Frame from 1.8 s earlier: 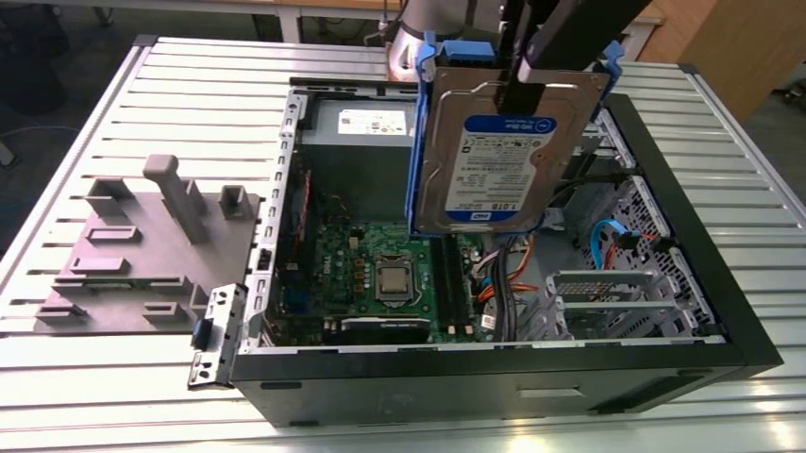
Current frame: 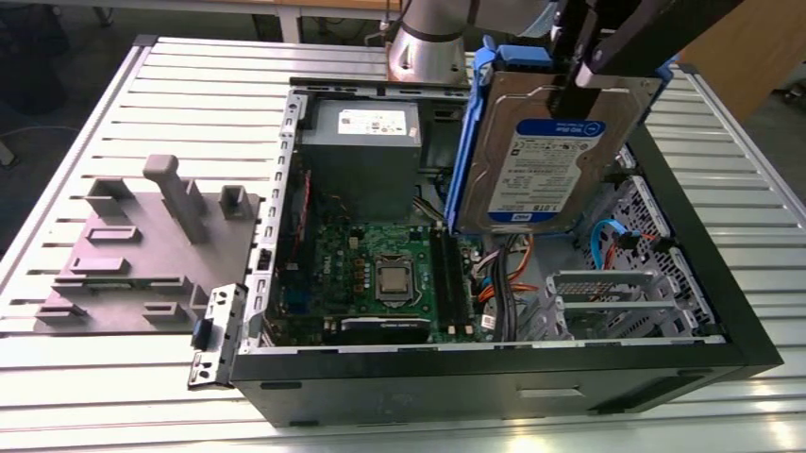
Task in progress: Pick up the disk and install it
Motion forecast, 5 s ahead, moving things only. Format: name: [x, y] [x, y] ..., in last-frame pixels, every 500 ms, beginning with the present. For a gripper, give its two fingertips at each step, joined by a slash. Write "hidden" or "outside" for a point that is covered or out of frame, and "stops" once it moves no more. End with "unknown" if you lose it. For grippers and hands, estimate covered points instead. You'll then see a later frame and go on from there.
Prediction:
hard drive in blue caddy: [550, 148] [563, 149] [574, 150] [585, 151] [594, 151] [603, 151] [606, 151] [607, 151] [608, 152] [610, 159] [612, 167]
black robot gripper: [568, 118]/[560, 103] [583, 119]/[575, 104] [597, 120]/[588, 105] [609, 121]/[600, 106] [620, 122]/[610, 107] [629, 122]/[619, 107] [634, 122]/[623, 107] [635, 122]/[623, 107] [635, 124]/[624, 108] [638, 131]/[627, 115] [641, 139]/[630, 123]

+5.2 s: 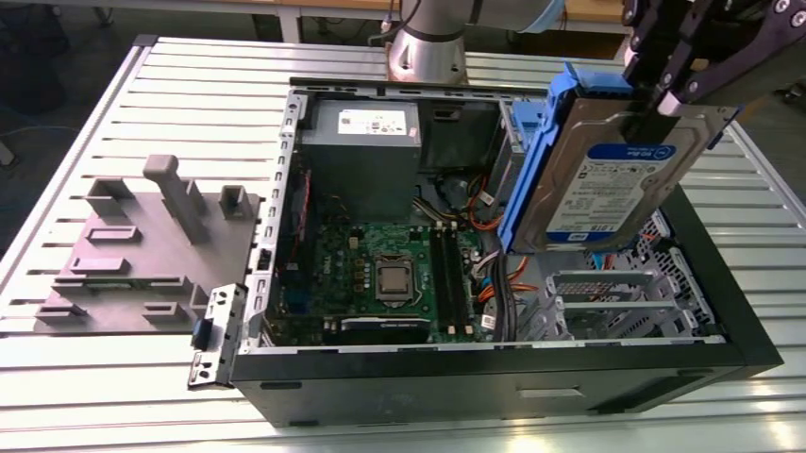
hard drive in blue caddy: [613, 170] [613, 177] [614, 187] [616, 199] [618, 207] [626, 212] [640, 215] [653, 223] [665, 226] [675, 228] [679, 230]
black robot gripper: [642, 143]/[631, 127] [644, 152]/[633, 135] [645, 164]/[634, 146] [646, 177]/[635, 159] [649, 188]/[638, 169] [658, 193]/[647, 174] [673, 196]/[661, 177] [689, 206]/[677, 187] [703, 210]/[690, 191] [715, 213]/[703, 194] [720, 217]/[707, 197]

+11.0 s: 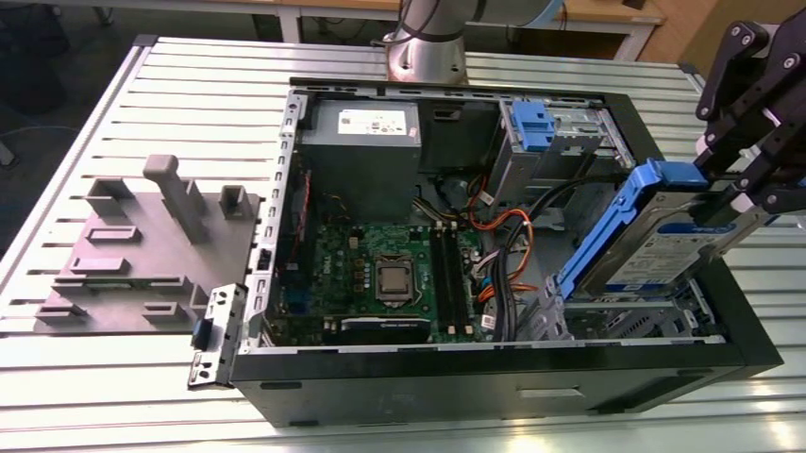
hard drive in blue caddy: [675, 238] [674, 237] [672, 237] [670, 238] [668, 240] [666, 242] [664, 245] [661, 249] [658, 253] stops
black robot gripper: [713, 226]/[700, 206] [711, 226]/[698, 206] [709, 226]/[696, 206] [706, 228]/[694, 208] [703, 230]/[691, 211] [699, 233]/[688, 214] [696, 236]/[684, 217] [689, 242]/[678, 223] [683, 247]/[672, 228] stops

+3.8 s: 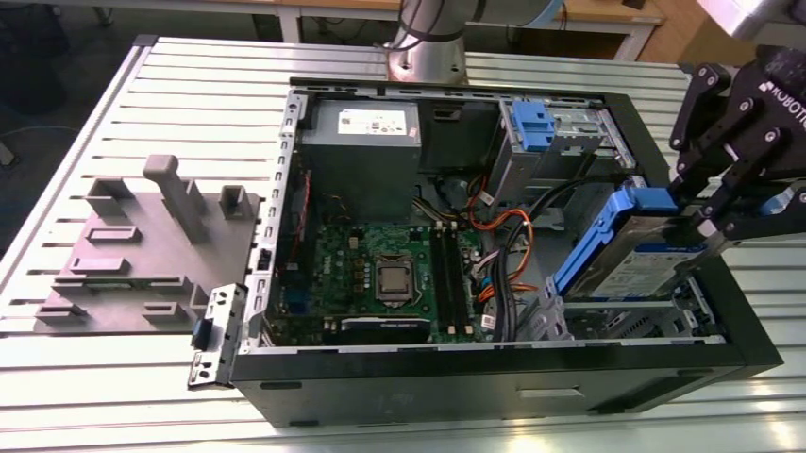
hard drive in blue caddy: [659, 252] [656, 255] [655, 257] [655, 257] [650, 262] [646, 266] [642, 271] [638, 276] [634, 280] stops
black robot gripper: [685, 245]/[674, 226] [681, 249]/[669, 230] [679, 250]/[667, 232] [679, 250]/[667, 232] [672, 256]/[661, 238] [665, 262]/[654, 244] [658, 268]/[647, 250] [652, 273]/[642, 256] [646, 278]/[636, 260] [644, 281]/[633, 263] [641, 283]/[631, 265]

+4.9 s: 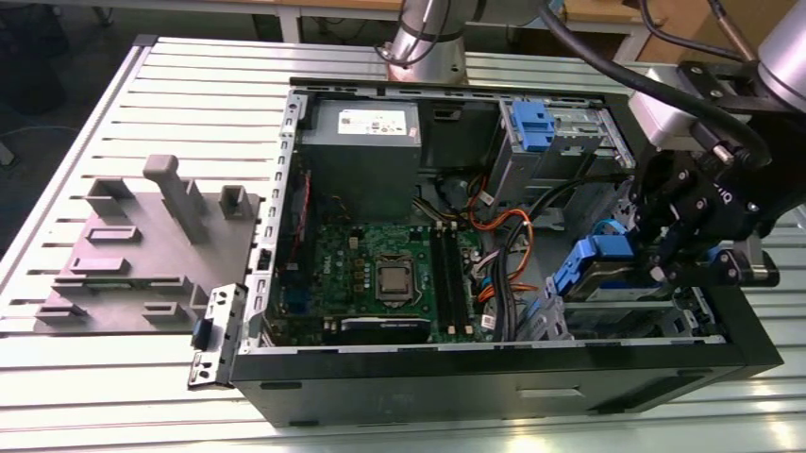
hard drive in blue caddy: [631, 283] [627, 287] [625, 289] [611, 305] [606, 311] stops
black robot gripper: [642, 282]/[632, 264] [638, 287]/[628, 269] [635, 289]/[626, 272] [636, 293]/[619, 263] [632, 295]/[613, 260] [626, 296]/[607, 262] [625, 295]/[606, 261] [624, 294]/[606, 260] [623, 293]/[605, 259] [625, 289]/[607, 255] [632, 282]/[613, 248]

